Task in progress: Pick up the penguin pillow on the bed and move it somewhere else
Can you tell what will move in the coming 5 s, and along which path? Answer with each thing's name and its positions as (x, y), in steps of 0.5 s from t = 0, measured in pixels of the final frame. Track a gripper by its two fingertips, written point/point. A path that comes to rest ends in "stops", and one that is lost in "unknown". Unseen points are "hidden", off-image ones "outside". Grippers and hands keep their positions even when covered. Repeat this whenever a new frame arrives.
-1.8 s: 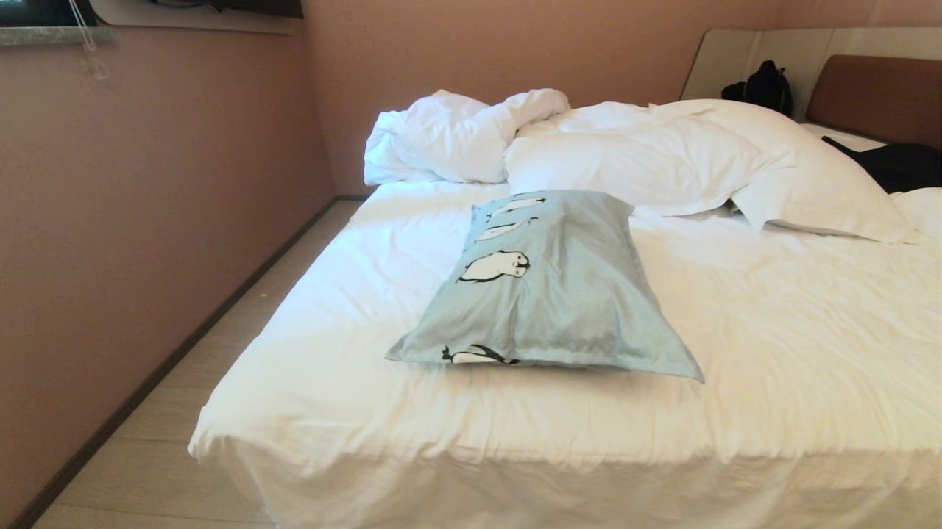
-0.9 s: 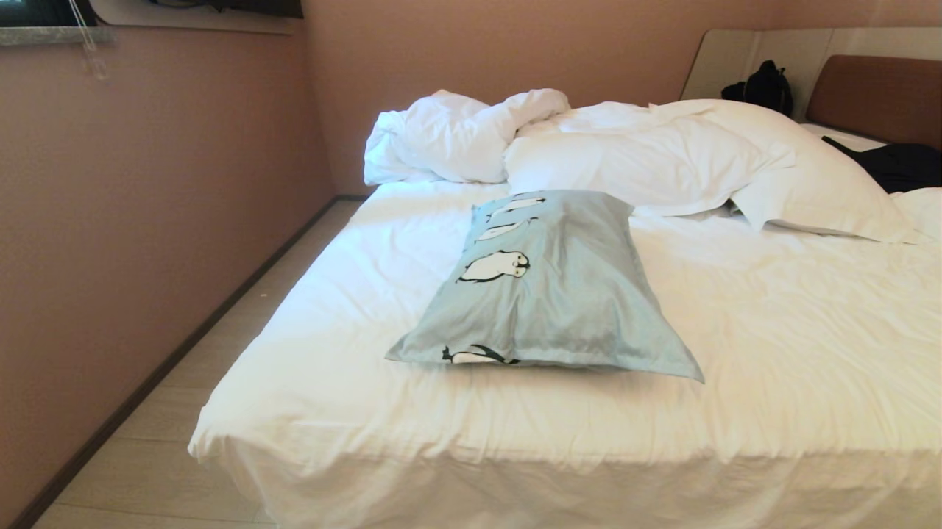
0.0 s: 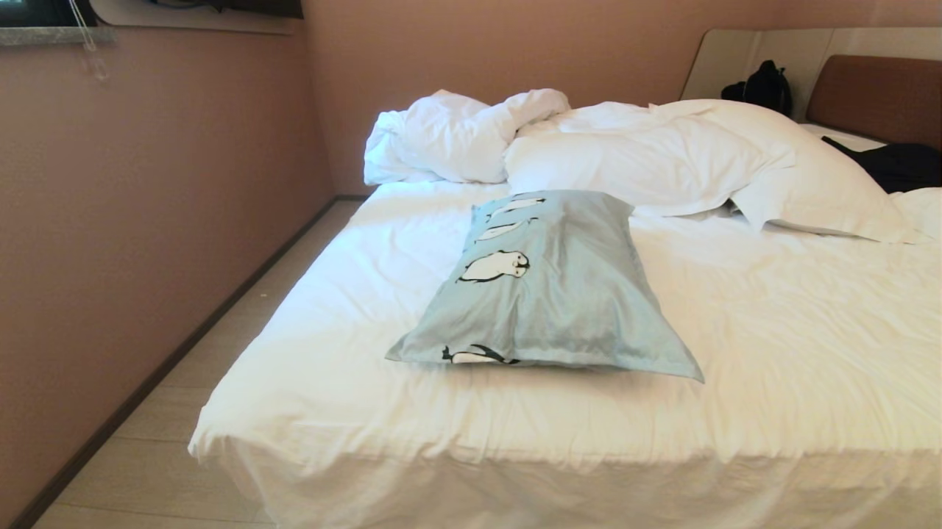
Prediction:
robot's right gripper: outside (877, 332)/(877, 332) (738, 199)/(738, 199) (651, 196)/(652, 196) (621, 219)/(640, 221) (583, 243)/(630, 239) (567, 265)/(622, 256) (546, 301)/(600, 290) (536, 322)/(586, 312) (555, 310)/(582, 305) (583, 265)/(586, 265)

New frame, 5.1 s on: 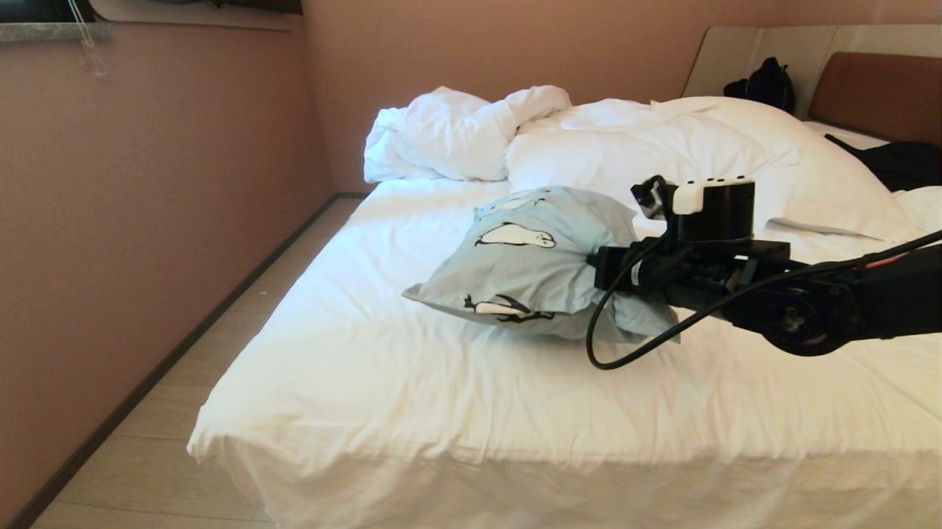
blue penguin pillow: (549, 266) (567, 249) (602, 228) (638, 203) (680, 177) (715, 154) (718, 150) (714, 157) (712, 157) (710, 163) (706, 167)
robot's right gripper: (588, 252)/(591, 252) (614, 211)/(617, 211) (658, 165)/(661, 166) (695, 130)/(699, 131) (776, 68)/(780, 70) (854, 23)/(858, 26) (858, 20)/(862, 23) (853, 24)/(857, 26) (846, 28)/(850, 31) (838, 34)/(841, 37) (831, 40)/(834, 42)

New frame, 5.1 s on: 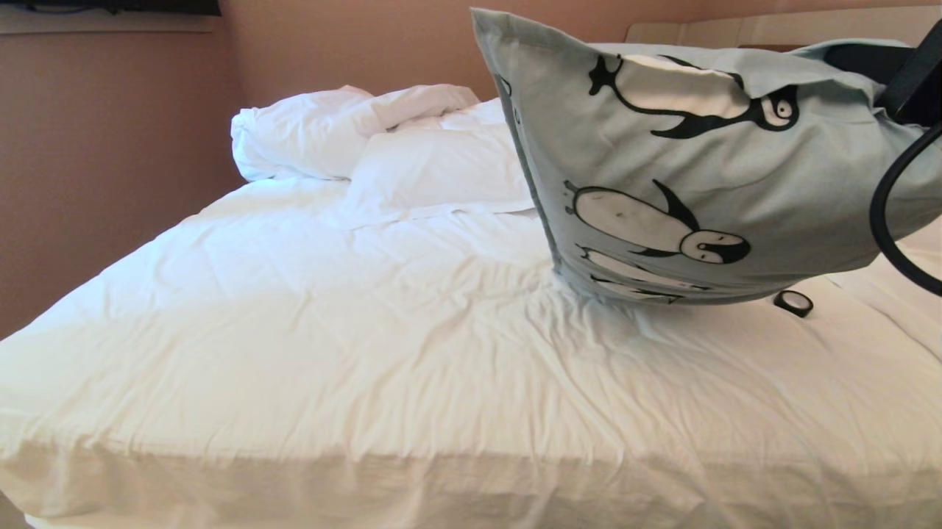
blue penguin pillow: (705, 168) (701, 168) (698, 168) (697, 171) (720, 151) (783, 95) (814, 68) (824, 132) (818, 163) (812, 191) (804, 220)
robot's right gripper: (830, 40)/(834, 42) (824, 45)/(827, 47) (816, 51)/(820, 53) (810, 54)/(814, 56) (833, 40)/(836, 42) outside outside (906, 31)/(910, 31) (906, 84)/(910, 85) (864, 172)/(868, 173) (821, 226)/(865, 235)

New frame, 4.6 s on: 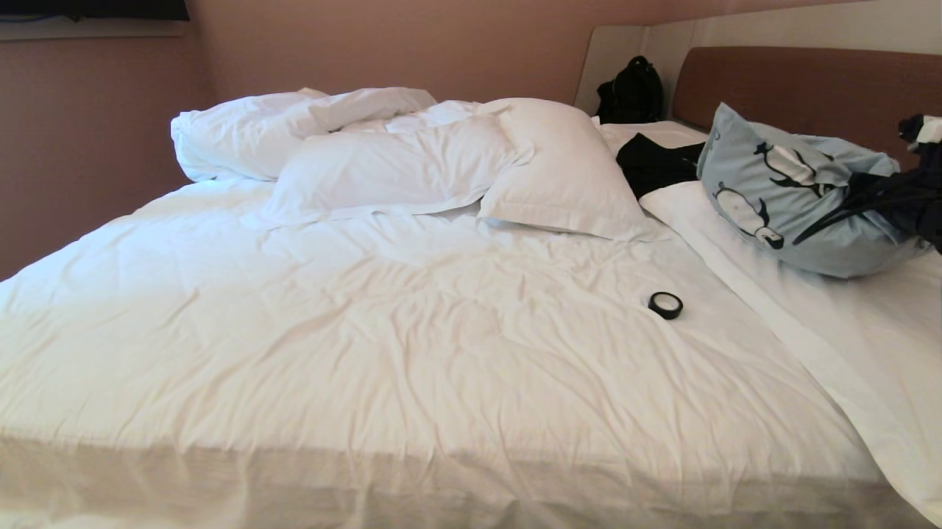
blue penguin pillow: (811, 197) (803, 225) (796, 244) stops
robot's right gripper: (851, 184)/(868, 187) (817, 234)/(866, 245) (819, 239)/(887, 255) (852, 215)/(905, 227) (918, 204)/(918, 205) (905, 249)/(905, 249) (878, 289)/(882, 291) (879, 280)/(928, 303) (851, 284)/(905, 313) (817, 281)/(864, 311) (796, 282)/(837, 313)

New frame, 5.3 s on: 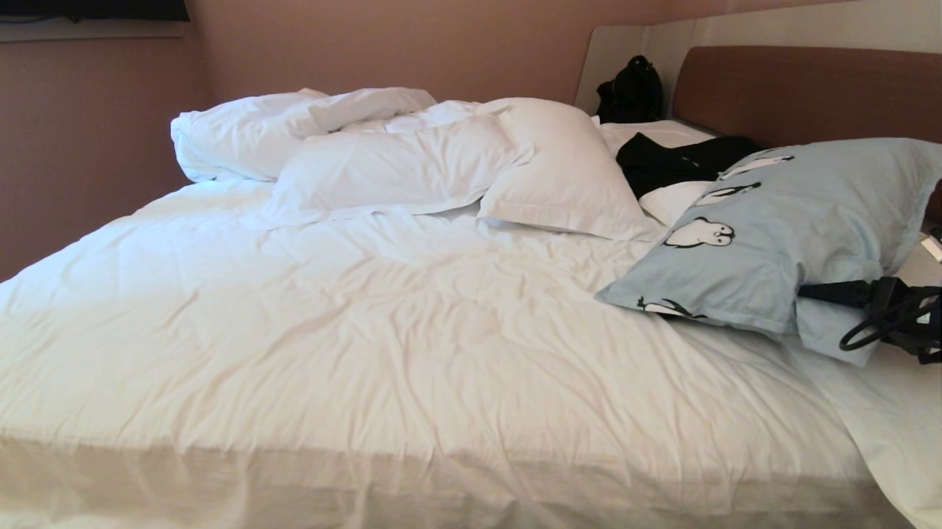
blue penguin pillow: (789, 241) (789, 240) (789, 238) (806, 229) (849, 227) (883, 234) (897, 247) (907, 255) stops
robot's right gripper: (795, 283)/(835, 313) (809, 286)/(833, 304) (826, 288)/(826, 288) (865, 255)/(865, 255) (929, 246)/(929, 246) outside outside outside outside outside outside

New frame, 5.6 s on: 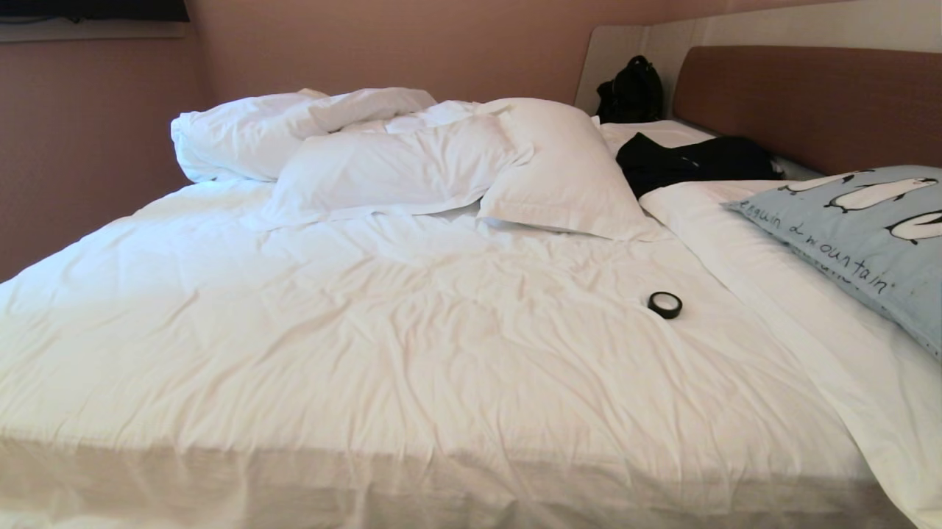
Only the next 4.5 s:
blue penguin pillow: (907, 257) (907, 257) (907, 257) (906, 257) (908, 256) (905, 250) (902, 244) (898, 238) (895, 240) (895, 245)
robot's right gripper: outside outside outside outside outside outside outside outside (939, 205)/(941, 205) outside

